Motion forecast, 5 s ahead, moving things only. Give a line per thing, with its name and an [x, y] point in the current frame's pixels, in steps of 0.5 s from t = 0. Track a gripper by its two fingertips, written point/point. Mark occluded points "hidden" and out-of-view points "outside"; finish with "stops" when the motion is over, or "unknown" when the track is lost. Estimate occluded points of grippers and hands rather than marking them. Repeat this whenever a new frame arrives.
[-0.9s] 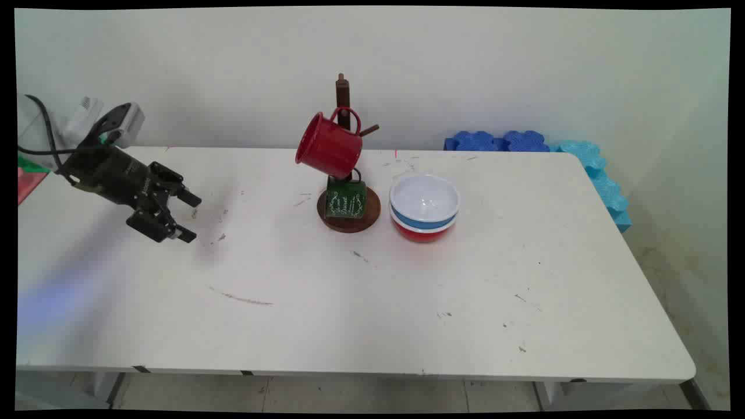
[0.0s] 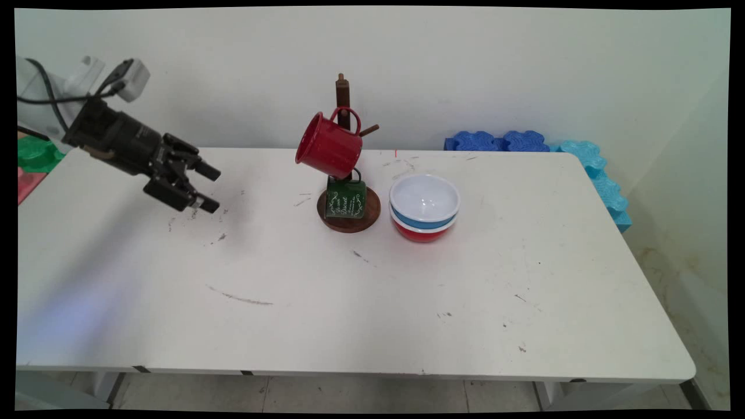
black robot gripper: [218, 207]/[219, 176] [241, 186]/[239, 158] [265, 167]/[260, 141] [291, 160]/[281, 136] [313, 155]/[300, 133] [324, 157]/[310, 135] [335, 158]/[321, 137] [337, 155]/[326, 140] [338, 151]/[331, 143] stops

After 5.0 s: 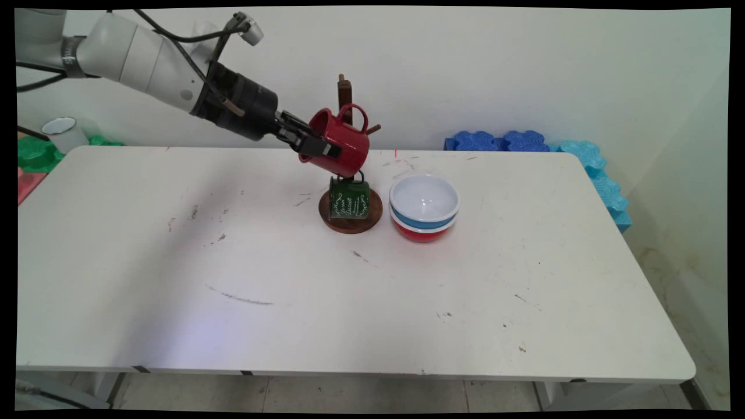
red mug: [336, 142] [335, 148] [334, 154] [324, 164] [294, 182] [274, 189] [265, 184] [256, 179] [256, 176] [261, 178] [266, 181]
black robot gripper: [340, 152]/[333, 144] [338, 158]/[331, 150] [335, 164]/[329, 156] [325, 177]/[319, 168] [291, 197]/[287, 187] [269, 205]/[266, 196] [260, 200]/[258, 191] [251, 195]/[250, 187] [252, 192]/[250, 184] [257, 193]/[257, 185] [261, 195]/[261, 187]

